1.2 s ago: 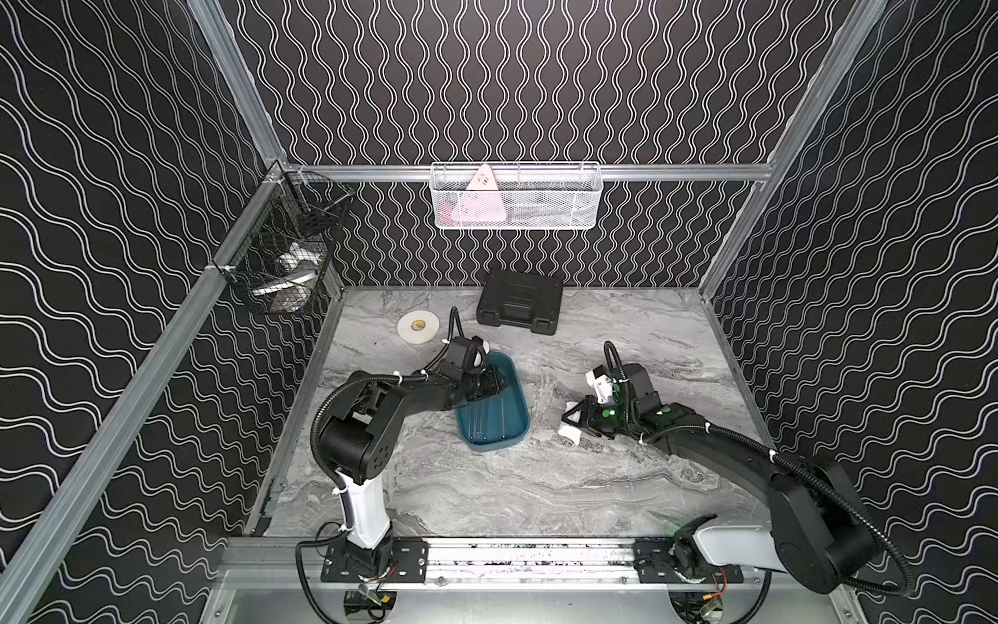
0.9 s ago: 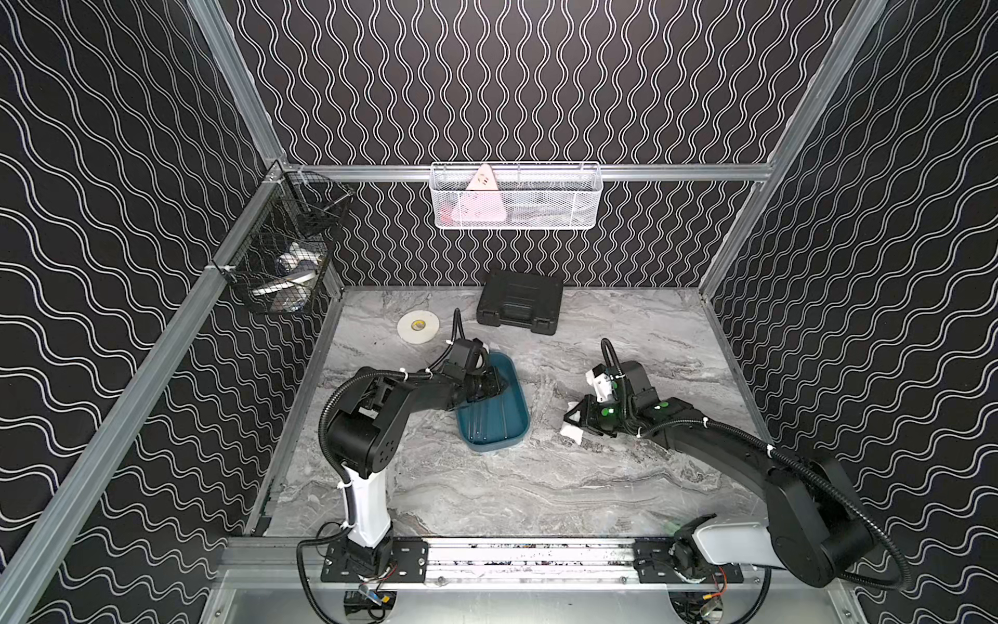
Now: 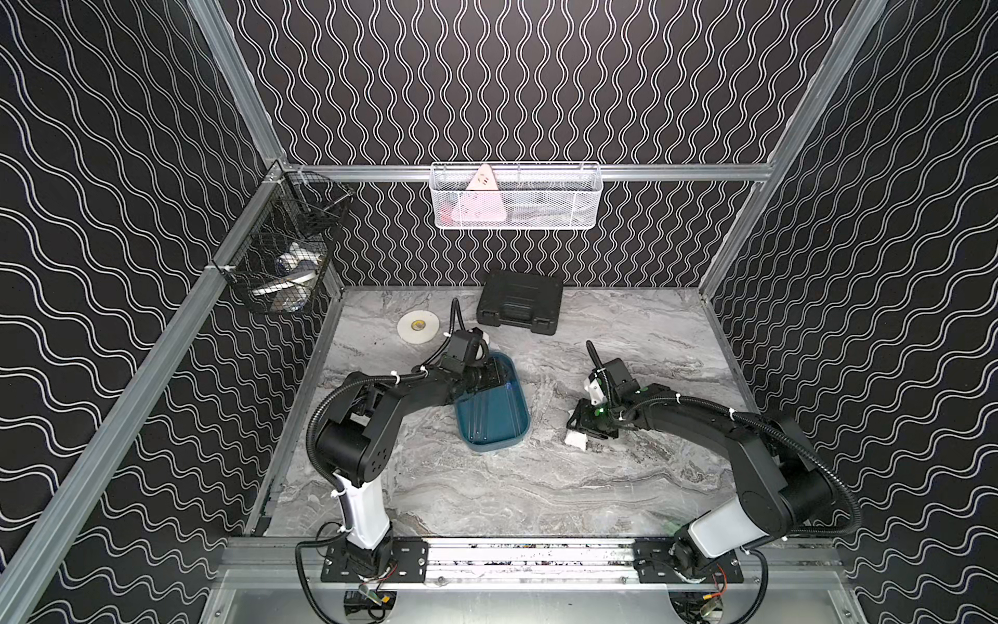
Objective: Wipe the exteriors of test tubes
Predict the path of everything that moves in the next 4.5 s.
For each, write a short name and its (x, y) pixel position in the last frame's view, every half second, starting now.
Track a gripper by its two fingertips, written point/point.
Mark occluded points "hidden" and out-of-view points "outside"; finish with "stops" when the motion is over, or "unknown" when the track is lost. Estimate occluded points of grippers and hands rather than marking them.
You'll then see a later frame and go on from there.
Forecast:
white wipe: (577, 438) (579, 426) (583, 427) (574, 410) (580, 406) (583, 408) (575, 423) (572, 432) stops
robot's left gripper: (499, 375)/(511, 371) (485, 356)/(501, 353) (470, 367)/(489, 365) (539, 412)/(560, 419) (568, 401)/(585, 406) (586, 411)/(586, 411) (570, 430)/(590, 437) (537, 401)/(572, 420) (386, 393)/(426, 394) (388, 380)/(425, 379)
robot's right gripper: (567, 426)/(578, 430) (564, 410)/(597, 419) (569, 412)/(604, 421) (563, 390)/(591, 407) (567, 386)/(591, 406) (585, 368)/(608, 391) (611, 367)/(637, 390) (623, 377)/(655, 395) (626, 391)/(662, 398) (639, 372)/(675, 379)

